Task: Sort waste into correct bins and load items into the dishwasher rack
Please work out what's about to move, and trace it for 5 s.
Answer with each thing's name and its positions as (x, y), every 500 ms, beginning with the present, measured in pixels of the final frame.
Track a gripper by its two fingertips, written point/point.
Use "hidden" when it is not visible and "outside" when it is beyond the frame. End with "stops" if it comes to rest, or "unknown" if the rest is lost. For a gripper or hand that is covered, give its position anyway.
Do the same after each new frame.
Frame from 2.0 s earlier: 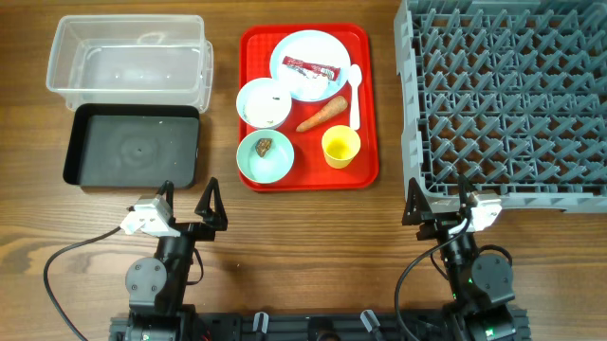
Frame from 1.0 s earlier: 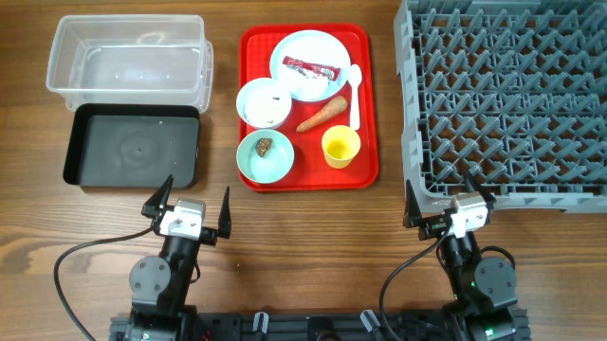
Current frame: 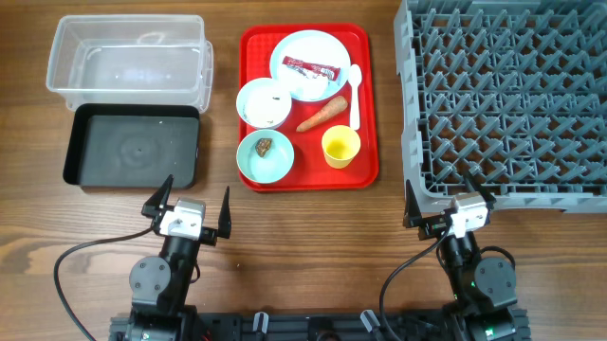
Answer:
robot's left gripper: (173, 176)/(225, 187) (173, 176)/(225, 187) (173, 176)/(225, 187) (173, 176)/(225, 187) (173, 176)/(225, 187) (168, 170)/(222, 181) (144, 162)/(207, 173) (131, 83)/(204, 105) (181, 24)/(242, 51) (186, 29)/(246, 46) (211, 1)/(270, 12)
robot's right gripper: (409, 181)/(461, 169) (409, 181)/(461, 169) (409, 181)/(461, 169) (409, 181)/(461, 169) (409, 181)/(461, 169) (406, 182)/(458, 168) (427, 178)/(484, 161) (454, 197)/(514, 173) (441, 185)/(499, 163) (408, 153)/(468, 115) (385, 100)/(440, 70)

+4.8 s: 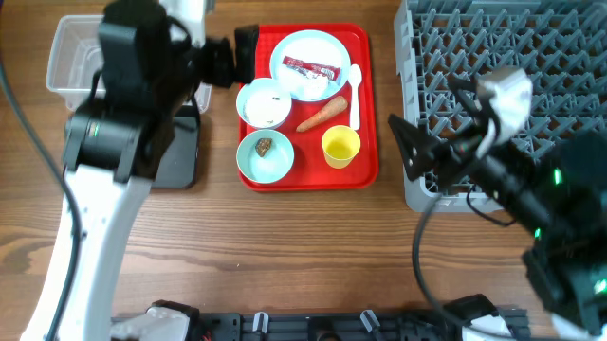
red candy wrapper: (311, 68) (311, 68) (311, 68) (311, 68) hidden hidden hidden hidden hidden (144, 63) (144, 63)
crumpled white tissue: (312, 86) (312, 86) (312, 86) (312, 86) hidden hidden hidden hidden hidden (130, 84) (130, 84)
robot's left gripper: (193, 17)/(255, 29) (264, 10)/(315, 23) (301, 32)/(348, 37) (296, 66)/(333, 50) (297, 82)/(329, 68) (304, 90)/(334, 77) (320, 82)/(320, 82) (275, 39)/(275, 39) (144, 46)/(144, 46) (116, 83)/(140, 45) (115, 65)/(151, 32)
robot's right gripper: (390, 115)/(446, 81) (378, 112)/(429, 81) (378, 125)/(427, 97) (378, 128)/(427, 101) stops

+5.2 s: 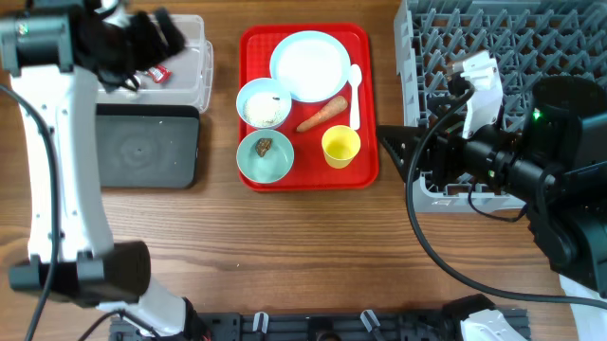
mint green bowl: (265, 156) (265, 156) (265, 156) (265, 156) (265, 159) (246, 156) (193, 142) (142, 130) (121, 119) (149, 115) (249, 120)
brown food scrap: (264, 147) (264, 147) hidden hidden hidden (238, 157) (185, 142) (144, 135) hidden (92, 157) hidden
robot's left gripper: (143, 72)/(192, 49) (251, 133)/(290, 132) (285, 158)/(307, 160) (285, 163)/(298, 163) (289, 165)/(289, 165) (289, 150)/(289, 150) (209, 127)/(209, 127) (127, 115)/(127, 115) (98, 108)/(98, 108) (118, 100)/(118, 100) (266, 124)/(266, 124)

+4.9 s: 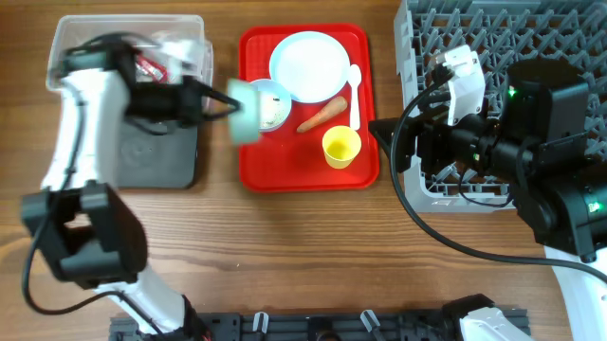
mint green bowl: (244, 112) (267, 155) (274, 159) (282, 156) stops
light blue bowl: (264, 105) hidden (264, 105) hidden (264, 105) (264, 105) (264, 105) (254, 108) (218, 119) (182, 130) (133, 126)
white rice: (265, 111) hidden hidden hidden (265, 111) (265, 111) (265, 111) (254, 113) (214, 124) (175, 134) (123, 149)
robot's left gripper: (246, 110)/(246, 110) (291, 154)/(291, 154) (293, 160)/(293, 160) (291, 154)/(305, 157) (272, 88)/(308, 90) (281, 100)/(300, 102) (294, 108)/(295, 108) (291, 110)/(291, 110) (283, 97)/(284, 97) (197, 111)/(198, 111) (125, 114)/(125, 114)

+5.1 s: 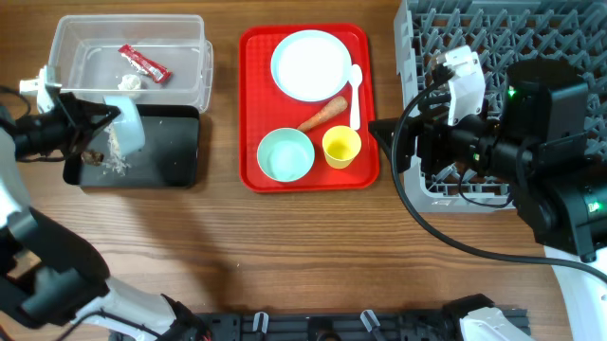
light blue bowl: (125, 124) (138, 117) (131, 116) (124, 116) (137, 110) (283, 81) (265, 103) (264, 109) stops
white rice: (116, 151) (131, 152) stops
robot's left gripper: (120, 111)/(120, 111) (124, 104)/(124, 104) (109, 104)/(109, 104) (101, 106)/(101, 106) (120, 98)/(120, 98) (281, 74)/(281, 74) (287, 98)/(288, 98) (284, 108)/(284, 108) (279, 113)/(303, 114) (310, 114)/(336, 116) (323, 137)/(347, 143)

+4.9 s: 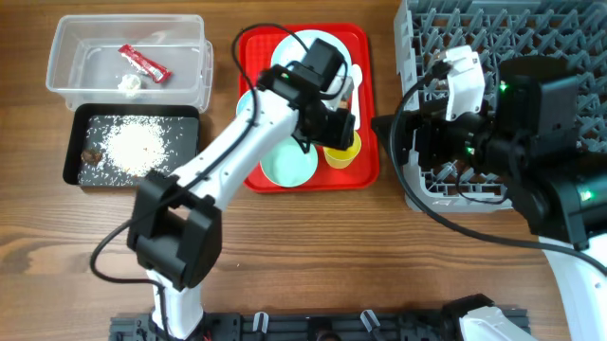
yellow cup: (340, 146) (340, 146) (342, 145) (323, 111) (304, 77) (298, 63) (304, 67) (302, 70) (328, 62) (435, 88) (459, 136)
robot's left gripper: (326, 137)/(351, 142) (319, 134)/(336, 138) (328, 140)/(328, 140) (313, 116)/(313, 116) (286, 74)/(286, 74) (288, 74)/(288, 74) (300, 80)/(300, 80) (298, 80)/(298, 77) (299, 84)/(298, 72) (289, 94)/(297, 83) (256, 116)/(272, 108)
robot's right gripper: (372, 122)/(421, 107) (371, 121)/(420, 107) (372, 121)/(421, 107) (369, 107)/(417, 92) (325, 82)/(356, 53) (310, 86)/(330, 59) (305, 83)/(322, 61) (307, 81)/(317, 65) (341, 68)/(352, 59) (435, 88)/(462, 96) (461, 128)/(494, 143)

